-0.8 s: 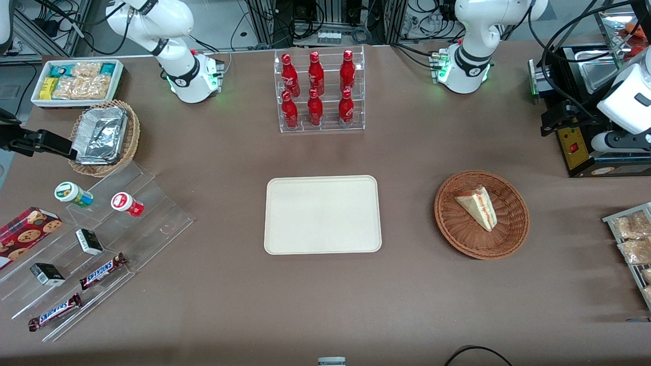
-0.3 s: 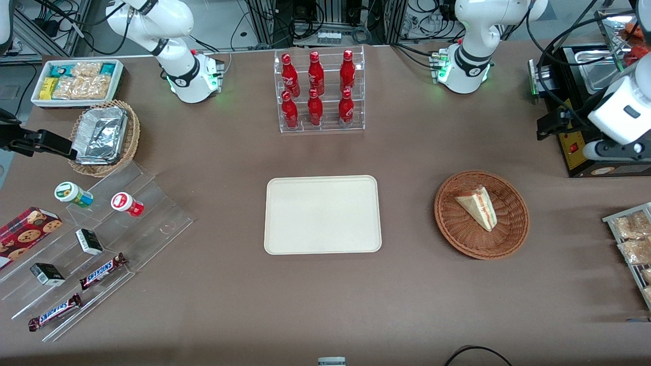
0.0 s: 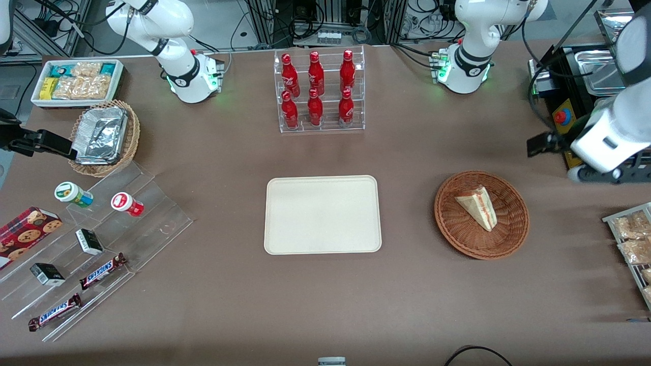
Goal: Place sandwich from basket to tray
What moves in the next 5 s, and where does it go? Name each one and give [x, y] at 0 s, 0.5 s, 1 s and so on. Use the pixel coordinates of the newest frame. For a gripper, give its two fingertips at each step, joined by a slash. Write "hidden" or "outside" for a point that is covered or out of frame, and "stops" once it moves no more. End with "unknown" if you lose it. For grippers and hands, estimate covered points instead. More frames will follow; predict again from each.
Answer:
wrapped triangular sandwich: [478, 207] [478, 207] [478, 207] [478, 207] [478, 207] [476, 212] [475, 204] [425, 198] [369, 195] [343, 201] [321, 205]
gripper: [530, 154]/[570, 154] [505, 193]/[535, 181] [481, 207]/[503, 192] [472, 212]/[493, 197] [468, 211]/[487, 196] [472, 210]/[482, 203] [474, 202]/[484, 195] [431, 182]/[445, 176] [347, 180]/[361, 177] [314, 199]/[327, 197] [314, 198]/[327, 197]

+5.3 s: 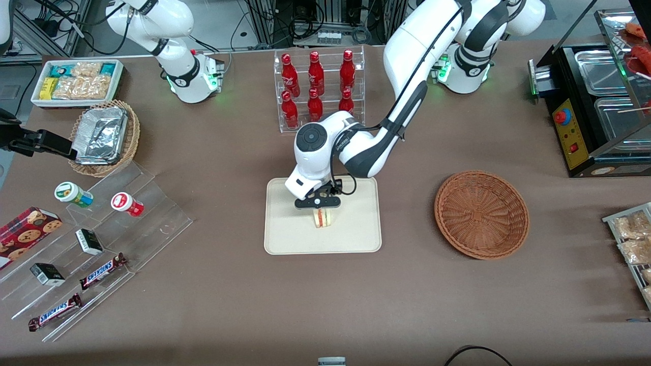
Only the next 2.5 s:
gripper: [308, 199]/[330, 197] [319, 199]/[351, 194] [378, 189]/[413, 181] [448, 176]/[487, 171] [508, 155]/[550, 154] unknown

